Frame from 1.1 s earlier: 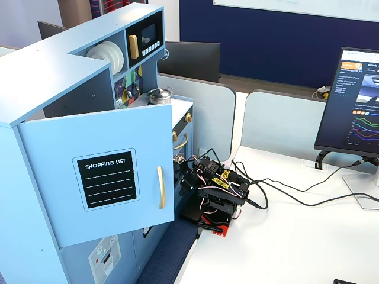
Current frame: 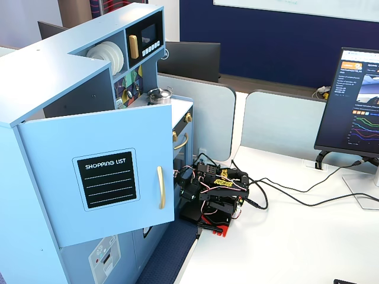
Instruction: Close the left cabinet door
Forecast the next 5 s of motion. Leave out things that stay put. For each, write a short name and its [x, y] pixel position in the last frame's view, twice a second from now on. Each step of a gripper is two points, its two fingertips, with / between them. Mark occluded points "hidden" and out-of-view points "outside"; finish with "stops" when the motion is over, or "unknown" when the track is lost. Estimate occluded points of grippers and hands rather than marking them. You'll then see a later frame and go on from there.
blue cabinet door with shopping list: [104, 173] [104, 173] [104, 173] [104, 173] [104, 173] [103, 172] [94, 162] [81, 154] [76, 153] stops
black robot gripper: [175, 205]/[178, 207] [170, 202]/[176, 207] [175, 189]/[182, 192] [187, 181]/[196, 186] [186, 204]/[196, 207] [168, 217]/[178, 221] [129, 200]/[136, 206] [102, 173]/[106, 179] [98, 169]/[100, 175] [127, 166]/[130, 172] [148, 172]/[151, 175]

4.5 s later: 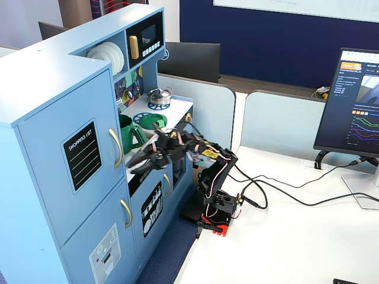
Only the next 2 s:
black robot gripper: [127, 166]/[130, 172] [148, 172]/[151, 175] [166, 177]/[169, 180] [173, 186]/[175, 188] [179, 194]/[181, 196]

